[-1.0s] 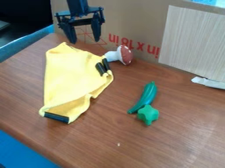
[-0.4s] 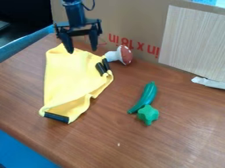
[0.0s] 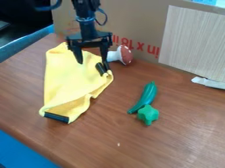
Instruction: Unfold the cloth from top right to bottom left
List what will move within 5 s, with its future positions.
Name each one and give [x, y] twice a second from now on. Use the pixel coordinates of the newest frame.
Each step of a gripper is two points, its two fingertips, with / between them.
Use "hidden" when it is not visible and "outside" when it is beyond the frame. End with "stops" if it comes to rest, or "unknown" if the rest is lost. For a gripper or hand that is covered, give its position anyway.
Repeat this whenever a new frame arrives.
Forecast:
yellow cloth with black tabs: [72, 81] [72, 81] [72, 81] [72, 81] [72, 82] [70, 81] [68, 82] [68, 82] [58, 82] [50, 80] [45, 79]
black robot gripper: [81, 64]/[104, 62] [88, 68]/[110, 64] [90, 72]/[111, 67] [93, 75]/[110, 71] [99, 77]/[108, 74] [96, 69]/[102, 67] [75, 61]/[82, 59] [46, 53]/[52, 51] [22, 54]/[29, 52] [7, 62]/[13, 61] [0, 70]/[5, 68]

